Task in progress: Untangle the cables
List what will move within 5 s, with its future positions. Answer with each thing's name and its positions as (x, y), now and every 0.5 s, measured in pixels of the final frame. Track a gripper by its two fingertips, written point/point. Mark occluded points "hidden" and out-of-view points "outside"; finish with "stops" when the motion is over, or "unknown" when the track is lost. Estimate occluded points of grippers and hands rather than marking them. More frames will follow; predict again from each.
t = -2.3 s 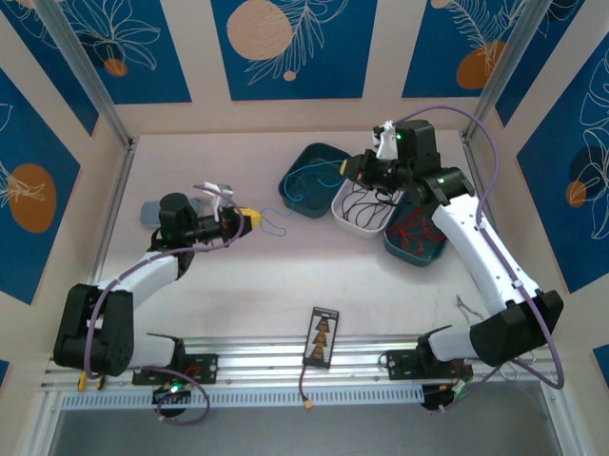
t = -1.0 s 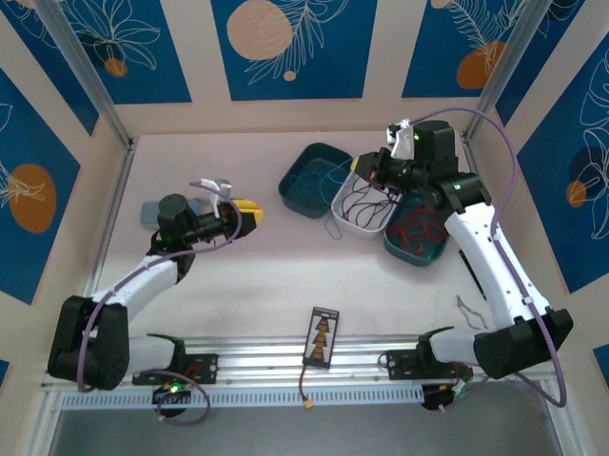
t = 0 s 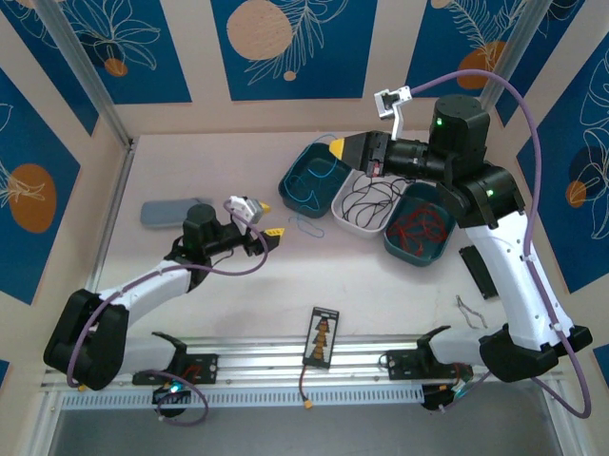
blue cable: (304, 188) (300, 188) (298, 186) (299, 184) (328, 187) (343, 179) (335, 174) (313, 171) (304, 168) (317, 167) (322, 176)
robot's left gripper: (270, 210)/(283, 229) (273, 205)/(285, 225) (279, 210)/(282, 214) (282, 210)/(282, 210) (268, 221)/(268, 221) (231, 202)/(231, 202) (195, 197)/(195, 197) (220, 194)/(220, 194) (257, 177)/(257, 177) (303, 172)/(304, 172) (308, 175)/(314, 176)
robot's right gripper: (332, 146)/(332, 146) (329, 147)/(329, 147) (324, 149)/(324, 149) (329, 145)/(329, 145) (413, 143)/(414, 143) (456, 155)/(456, 155) (459, 156)/(459, 156) (395, 149)/(396, 149) (355, 128)/(355, 128) (347, 131)/(347, 131) (338, 153)/(338, 153)

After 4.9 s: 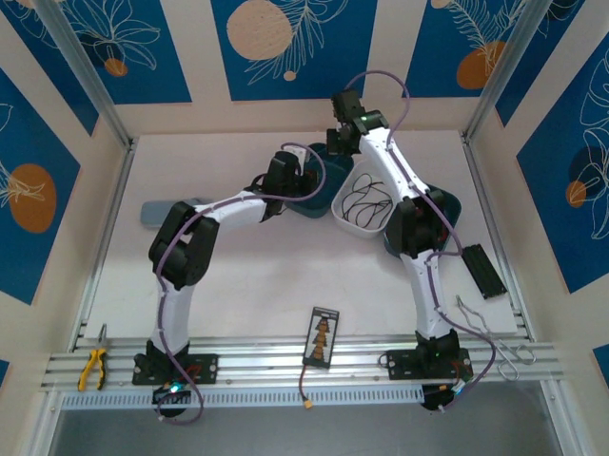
robot's left gripper: (309, 175)/(313, 175) (294, 182)/(317, 185) (272, 166)/(304, 171) (201, 203)/(238, 206) (155, 234)/(192, 229) (165, 227)/(201, 225) (175, 221)/(209, 223) (184, 210)/(215, 215) (187, 212)/(218, 217) stops
robot's right gripper: (340, 148)/(340, 148) (330, 162)/(337, 162) (334, 158)/(348, 158) (366, 186)/(402, 189) (397, 215)/(432, 223) (409, 215)/(444, 224) (404, 222)/(439, 228) (407, 219)/(441, 226) (401, 216)/(432, 222) (384, 212)/(414, 211) (392, 209)/(423, 211)

